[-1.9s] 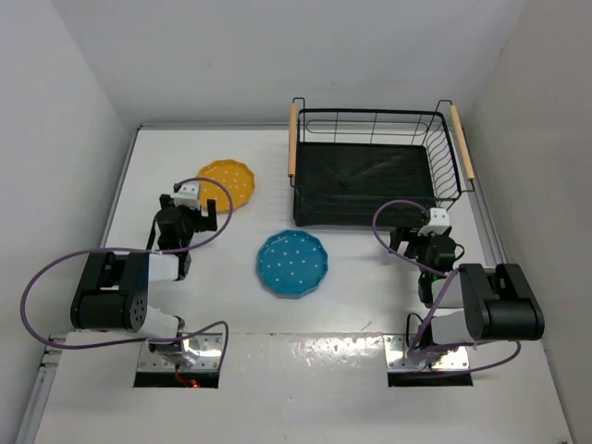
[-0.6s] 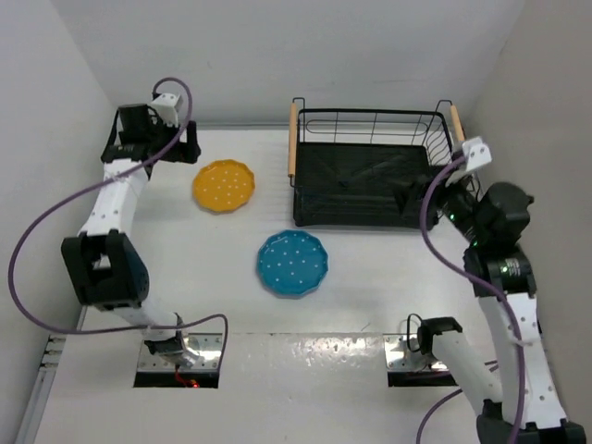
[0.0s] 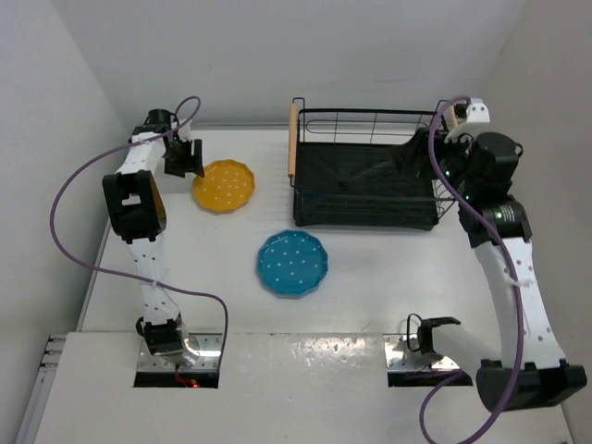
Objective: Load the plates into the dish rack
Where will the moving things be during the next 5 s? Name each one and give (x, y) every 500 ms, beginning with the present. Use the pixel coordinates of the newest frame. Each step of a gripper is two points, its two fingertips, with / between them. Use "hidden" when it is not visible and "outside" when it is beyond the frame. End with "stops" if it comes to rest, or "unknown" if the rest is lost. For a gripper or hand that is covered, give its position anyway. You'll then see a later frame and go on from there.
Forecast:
yellow dotted plate: (224, 185) (224, 185) (226, 185) (217, 167) (218, 130) (252, 99) (295, 118) (309, 127) (321, 136) (330, 147) (362, 125)
robot's left gripper: (184, 176)/(202, 175) (195, 185)/(200, 185) (201, 180)/(201, 180) (196, 141)/(196, 141) (195, 100)/(195, 100) (228, 64)/(228, 64) (278, 80)/(278, 80) (291, 88)/(291, 88) (310, 98)/(310, 98) (323, 113)/(323, 113) (336, 91)/(341, 102)
robot's right gripper: (392, 148)/(422, 148) (395, 156)/(425, 156) (396, 157)/(426, 156) (379, 170)/(406, 166) (358, 137)/(380, 126) (319, 110)/(336, 91) (317, 106)/(333, 84) (329, 108)/(333, 100) (332, 118)/(336, 106) (344, 128)/(346, 123) (369, 102)/(372, 97)

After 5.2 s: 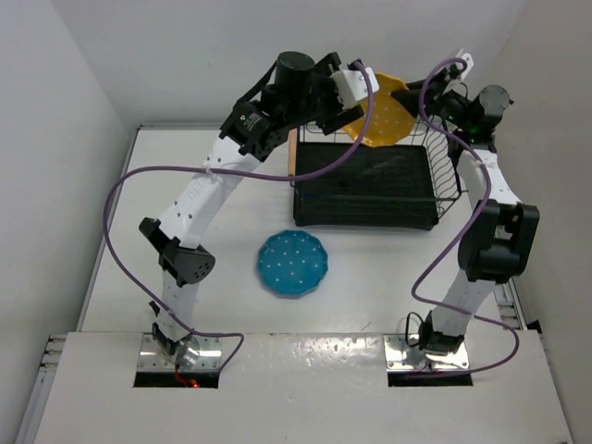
yellow dotted plate: (379, 110) (397, 138) (406, 144) (400, 146) (399, 143) (402, 149) (401, 151) (400, 147) (400, 147) stops
robot's left gripper: (335, 79)/(349, 110) (289, 85)/(307, 110) (271, 91)/(291, 113) (254, 93)/(274, 113) (245, 114)/(262, 130) (248, 113)/(264, 130) (246, 112)/(263, 128) stops
robot's right gripper: (394, 91)/(397, 87) (411, 115)/(414, 111) (410, 128)/(414, 124) (414, 125)/(418, 121) (406, 127)/(408, 121) (409, 133)/(411, 128) (408, 136)/(410, 131) (407, 129)/(409, 124) (406, 131)/(408, 126) (406, 134)/(409, 125) (405, 136)/(410, 122)

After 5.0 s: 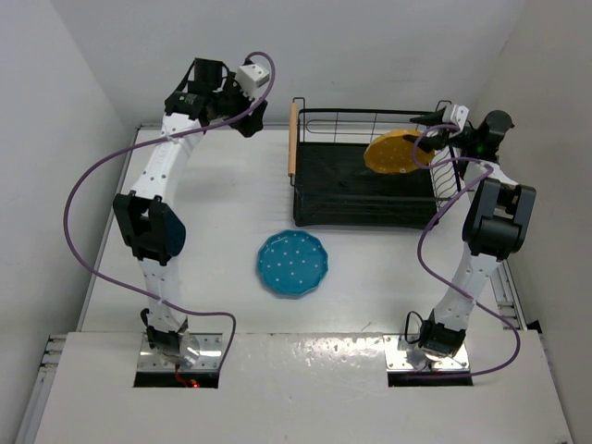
yellow dotted plate: (399, 152) (397, 150) (395, 149) (393, 151) (390, 153) (384, 153) (382, 149) (386, 150) (393, 154) (401, 156) (418, 163)
robot's left gripper: (244, 110)/(261, 126) (244, 110)/(261, 126) (244, 110)/(261, 127) (244, 111)/(261, 128) (281, 92)/(297, 116) (348, 125)/(360, 146) (368, 135)/(369, 138) (368, 130)/(368, 131) (379, 131)/(380, 132) (389, 134)/(390, 136) (403, 146)/(404, 148)
robot's right gripper: (405, 136)/(410, 122) (404, 136)/(407, 128) (405, 134)/(406, 129) (406, 138)/(410, 126) (404, 142)/(408, 129) (406, 137)/(408, 132) (406, 138)/(409, 133) (403, 143)/(423, 120) (422, 122)/(446, 119) (451, 113)/(481, 126) (455, 149)/(482, 160)

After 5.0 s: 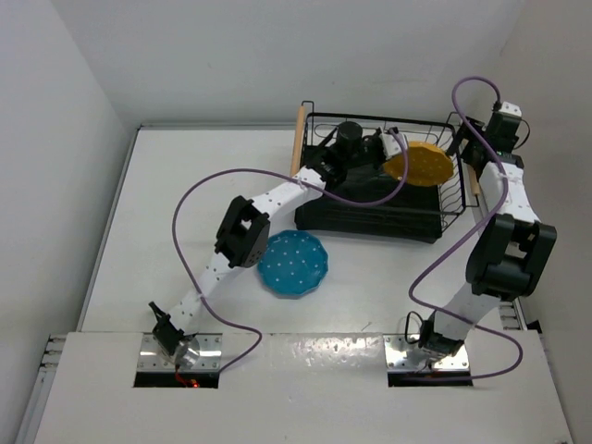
yellow dotted plate: (418, 164) (413, 160) (410, 161) (410, 163) (408, 164) (405, 165) (407, 165) (412, 173) (411, 179) (409, 170) (409, 170)
robot's left gripper: (403, 146)/(404, 148) (392, 146)/(393, 148) (388, 149)/(389, 150) (388, 152)/(388, 154) (383, 157)/(383, 159) (377, 159)/(378, 161) (379, 157)/(381, 162) (381, 168)/(386, 177) (377, 175)/(386, 191) (376, 168)/(379, 172) (374, 167)/(381, 173)
robot's right gripper: (454, 148)/(482, 160) (454, 145)/(479, 156) (453, 144)/(478, 154) (451, 143)/(478, 153) (450, 142)/(477, 153) (450, 142)/(477, 152) (451, 141)/(477, 151) (451, 140)/(477, 150) (451, 140)/(477, 150) (447, 140)/(473, 149) (445, 140)/(472, 148)

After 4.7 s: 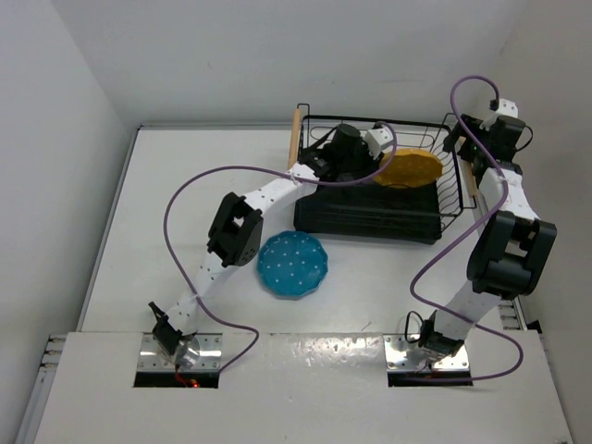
yellow dotted plate: (408, 167) (409, 171) (410, 173) (407, 173) (401, 172) (394, 166) (387, 162) (383, 162) stops
black wire dish rack: (376, 179) (376, 179) (375, 180) (367, 183) (357, 184) (352, 179) stops
robot's left gripper: (376, 168)/(379, 172) (373, 173)/(382, 180) (371, 184)/(380, 191) (370, 178)/(379, 185) (371, 177)/(380, 184) (364, 170)/(376, 179) (360, 156)/(379, 170) (355, 147)/(374, 161) (351, 152)/(367, 165) (349, 149)/(367, 165) (351, 146)/(369, 165)
robot's right gripper: (446, 140)/(473, 149) (444, 140)/(471, 147) (433, 141)/(459, 145) (442, 165)/(451, 166) (436, 166)/(444, 167) (429, 148)/(436, 148) (421, 141)/(427, 141) (420, 141)/(427, 142) (416, 144)/(425, 143) (412, 144)/(428, 143) (408, 141)/(425, 141)

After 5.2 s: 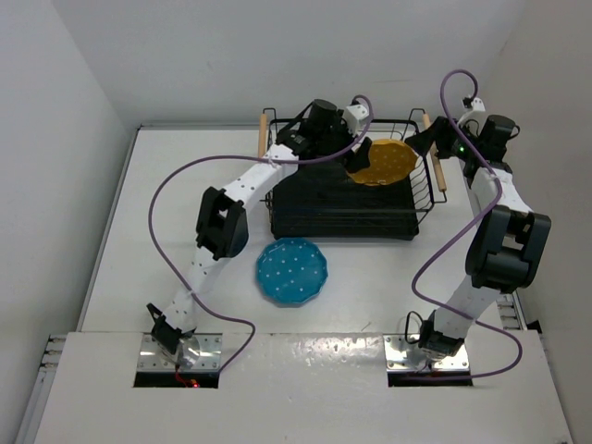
blue dotted plate: (291, 271) (291, 271) (291, 271) (291, 271) (291, 271) (291, 271) (291, 271) (288, 292) (294, 292) stops
robot's left gripper: (351, 143)/(368, 163) (343, 129)/(359, 151) (282, 86)/(305, 112) (194, 141)/(225, 155) (192, 182)/(222, 194) (188, 200)/(218, 210) (187, 204)/(217, 215) (192, 205)/(221, 217) (252, 224)/(264, 250) (276, 237)/(278, 265) (287, 245)/(287, 270)
robot's right gripper: (407, 139)/(426, 140) (408, 137)/(427, 138) (427, 117)/(454, 122) (400, 122)/(442, 112) (340, 204)/(363, 197) (319, 270)/(339, 270) (320, 272)/(328, 272) (321, 281)/(321, 281) (317, 264)/(317, 264) (315, 256)/(315, 256) (312, 260)/(312, 260)

